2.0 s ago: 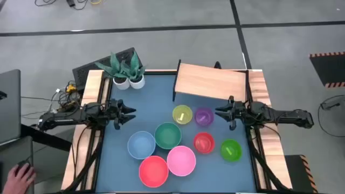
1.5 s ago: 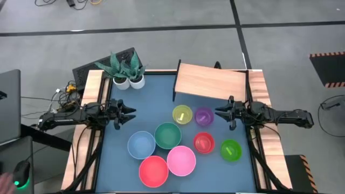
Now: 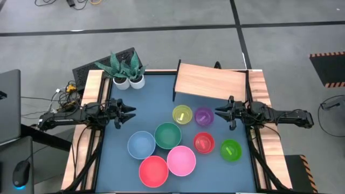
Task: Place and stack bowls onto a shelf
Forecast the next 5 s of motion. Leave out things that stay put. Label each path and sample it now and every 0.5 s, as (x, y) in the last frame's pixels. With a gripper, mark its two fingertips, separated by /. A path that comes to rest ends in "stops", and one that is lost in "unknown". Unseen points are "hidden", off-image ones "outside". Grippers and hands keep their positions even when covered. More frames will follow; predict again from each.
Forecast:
robot's left gripper: (136, 109)/(135, 114) (135, 109)/(135, 113) (133, 101)/(134, 103) (130, 97)/(132, 98) (131, 98)/(132, 99) (133, 101)/(133, 102) stops
robot's right gripper: (215, 113)/(215, 108) (215, 113)/(215, 108) (215, 112)/(215, 108) (215, 112)/(215, 110) (226, 109)/(223, 108) (249, 97)/(244, 94) (222, 115)/(223, 114) (208, 134)/(209, 130) (207, 135)/(207, 130) (203, 126)/(202, 119) (204, 129)/(203, 122)

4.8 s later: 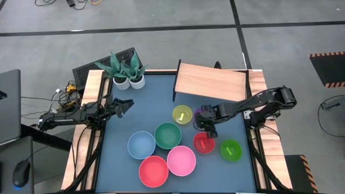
small purple bowl: (204, 116) (203, 116) (206, 117) (223, 96) (234, 80) stops
robot's right gripper: (204, 128)/(203, 121) (204, 127)/(204, 125) (207, 130)/(207, 129) (217, 101)/(217, 100) (229, 85)/(230, 84) (228, 86)/(228, 85) (229, 84)/(230, 84) (228, 86)/(229, 85) (225, 86)/(230, 83) (224, 105)/(228, 102) (226, 147)/(230, 143)

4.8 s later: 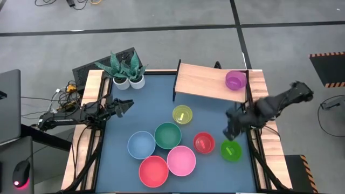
small green bowl: (231, 150) (231, 150) (231, 150) (226, 132) (222, 115) (221, 96) (232, 69) (237, 64) (239, 73) (240, 78) (238, 79)
robot's right gripper: (228, 135)/(232, 131) (224, 158)/(227, 153) (223, 159)/(226, 154) (225, 159)/(226, 159) (227, 153)/(227, 153) (218, 94)/(219, 93) (233, 65)/(234, 64) (230, 77)/(231, 77) (231, 83)/(232, 82) (231, 85)/(232, 84) (229, 86)/(234, 82)

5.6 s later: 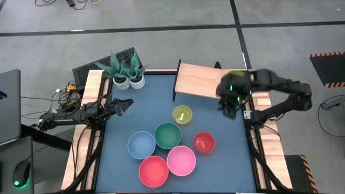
small red bowl: (204, 143) (204, 143) (203, 142) (203, 139) (204, 130) (210, 115) (234, 77) (241, 72) (241, 74) (241, 74) (238, 77)
robot's right gripper: (217, 111)/(218, 105) (212, 145)/(209, 139) (210, 155)/(207, 149) (206, 150)/(205, 148) (209, 149)/(209, 148) (213, 119)/(213, 118) (228, 85)/(229, 84) (231, 80)/(232, 80) (234, 80)/(235, 80) (233, 80)/(233, 80) (230, 82)/(232, 80)

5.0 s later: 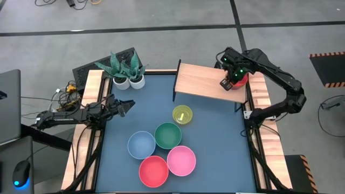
small yellow bowl: (182, 114) (182, 114) (182, 114) (182, 114) (182, 114) (182, 114) (182, 113) (182, 113) (181, 107) (197, 86) (235, 65)
robot's right gripper: (230, 82)/(232, 80) (212, 85)/(213, 83) (196, 112)/(195, 109) (187, 124)/(185, 122) (185, 123)/(184, 121) (183, 126)/(181, 120) (187, 127)/(185, 120) (187, 122)/(187, 122) (182, 121)/(182, 120) (193, 85)/(194, 84) (225, 75)/(225, 75)

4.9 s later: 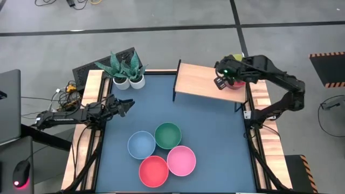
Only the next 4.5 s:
small yellow bowl: (234, 64) (235, 68) (239, 69) (246, 71) (240, 72) (238, 74) (237, 76) stops
robot's right gripper: (225, 74)/(226, 74) (224, 74)/(225, 73) (228, 71)/(228, 71) (236, 75)/(237, 75) (231, 78)/(231, 77) (229, 79)/(230, 78) (228, 80)/(231, 78) (230, 78)/(234, 75) (205, 103)/(206, 99) (179, 117)/(180, 113)

